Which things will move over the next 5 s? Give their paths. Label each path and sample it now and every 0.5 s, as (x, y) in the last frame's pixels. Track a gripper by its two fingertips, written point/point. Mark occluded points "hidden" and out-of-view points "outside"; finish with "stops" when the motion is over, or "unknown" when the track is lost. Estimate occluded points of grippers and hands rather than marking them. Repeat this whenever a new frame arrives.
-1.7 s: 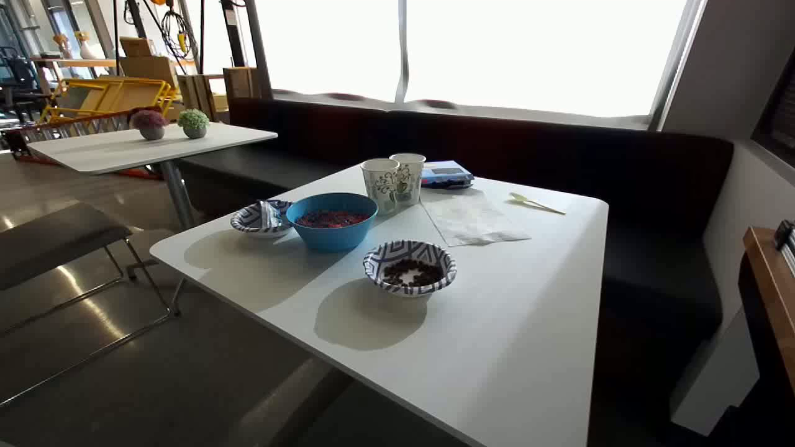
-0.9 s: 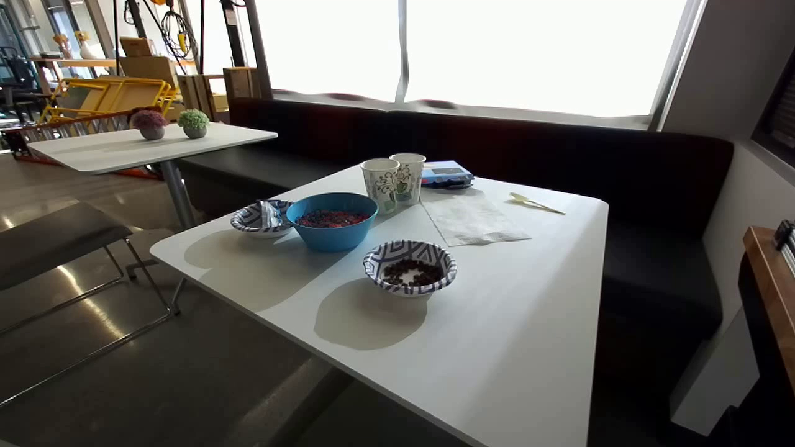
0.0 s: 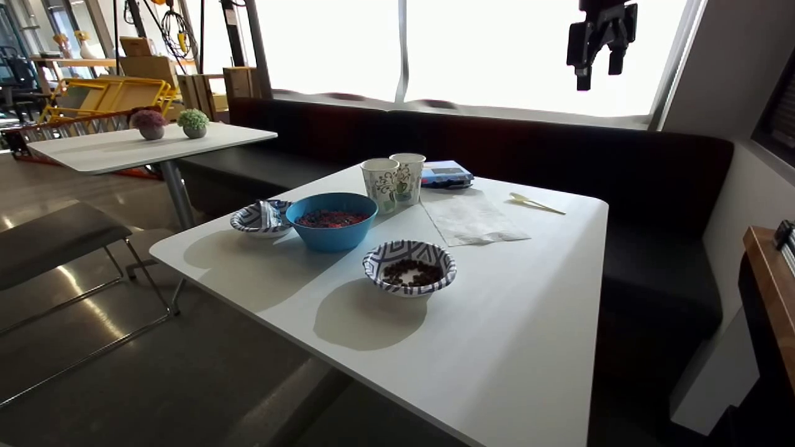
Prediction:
gripper: (613, 75)/(585, 90) (604, 81)/(579, 93) (589, 122)/(574, 130) (574, 153)/(560, 162) (557, 165)/(542, 176) (538, 170)/(524, 180) (546, 186)/(530, 196) (548, 194)/(536, 203) (540, 197)/(535, 201) (540, 199)/(540, 199) (520, 168)/(520, 168)

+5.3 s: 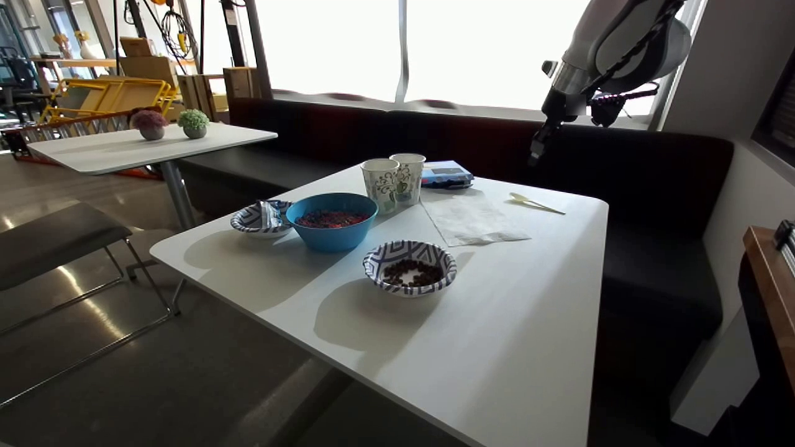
cream plastic spoon: (535, 204) (535, 204) (535, 204) (535, 204) (534, 203) (530, 198) (522, 174) (499, 175) (494, 173) (421, 178) (400, 180)
gripper: (531, 165)/(531, 165) (545, 171)/(541, 176) (551, 191)/(539, 204) (550, 201)/(542, 214) (534, 200)/(532, 204) (529, 198)/(528, 199) (522, 170)/(521, 172) (495, 174)/(496, 176) (490, 171)/(491, 174) (422, 173)/(424, 175) (372, 175)/(374, 177)

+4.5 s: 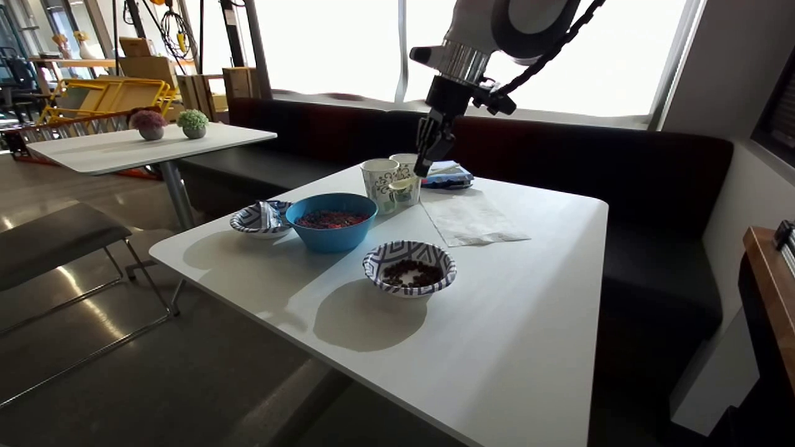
cream plastic spoon: (416, 179) (398, 180) (381, 182) (364, 184) (367, 188) (370, 192) (360, 201) (347, 209) stops
gripper: (419, 175)/(420, 177) (370, 175)/(372, 178) (366, 176)/(368, 179) (359, 187)/(362, 189) (362, 191)/(365, 193) (367, 190)/(370, 192) (359, 202)/(362, 204) (347, 209)/(350, 211) (344, 208)/(348, 212) (330, 202)/(351, 215) (342, 205)/(362, 211)

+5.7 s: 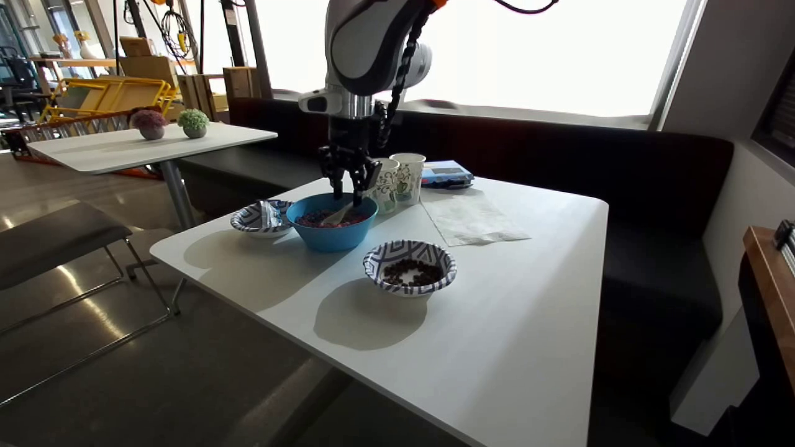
cream plastic spoon: (344, 210) (342, 209) (340, 209) (348, 204) (356, 200) (371, 201) (361, 203) (351, 206) (344, 206) (354, 197) (363, 171)
spoonful of red beans: (330, 220) (330, 220) (330, 220) (330, 220) (330, 220) (330, 220) (327, 219) (323, 219) (322, 217) (329, 205) (336, 175)
gripper: (338, 200)/(357, 206) (338, 207)/(352, 213) (339, 211)/(345, 213) (337, 209)/(342, 211) (358, 199)/(363, 201) (368, 202)/(373, 203) (360, 207)/(364, 209) (351, 212)/(355, 214) (339, 209)/(342, 212) (344, 204)/(347, 207) (361, 175)/(364, 178)

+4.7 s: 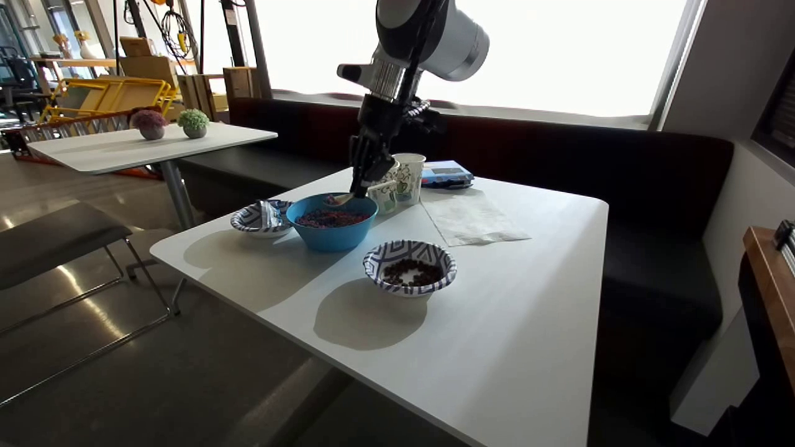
cream plastic spoon: (359, 192) (367, 148) (375, 114) (381, 108) (381, 108) (382, 108) (388, 108) (391, 106) (393, 103) (390, 100) (384, 101)
spoonful of red beans: (333, 200) (339, 151) (348, 113) (355, 106) (355, 107) (356, 107) (362, 108) (365, 104) (368, 99) (365, 95) (360, 95)
gripper: (355, 196)/(358, 199) (363, 149)/(366, 152) (374, 111)/(377, 114) (379, 110)/(381, 113) (379, 110)/(381, 113) (379, 110)/(381, 113) (386, 112)/(388, 115) (388, 108)/(390, 111) (391, 105)/(393, 108) (389, 100)/(389, 102) (379, 101)/(378, 104)

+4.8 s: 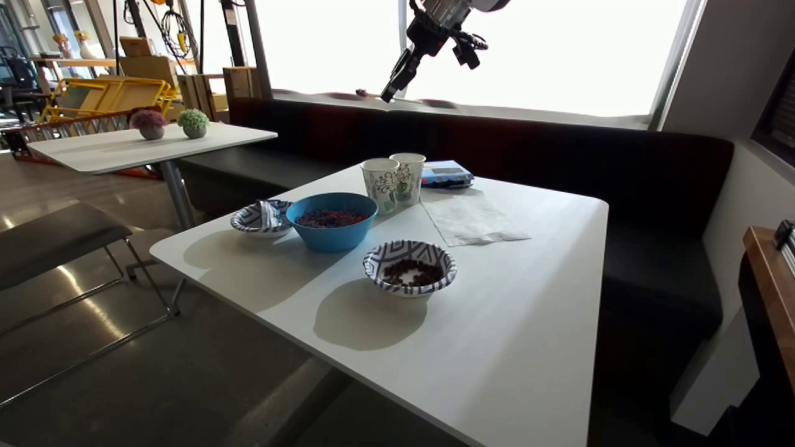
cream plastic spoon: (386, 98) (380, 106) (375, 114) (376, 119) (380, 124) (383, 125) (384, 121) (385, 115) (385, 109) (401, 116) (416, 123)
spoonful of red beans: (361, 92) (357, 99) (352, 107) (354, 112) (357, 116) (361, 120) (362, 119) (362, 115) (363, 110) (378, 117) (394, 123)
gripper: (384, 99)/(384, 102) (371, 107)/(370, 109) (371, 116)/(370, 118) (374, 122)/(373, 123) (378, 124)/(376, 126) (380, 128)/(379, 129) (384, 124)/(383, 126) (385, 117)/(384, 118) (384, 113)/(384, 114) (396, 117)/(395, 118) (417, 126)/(416, 127)

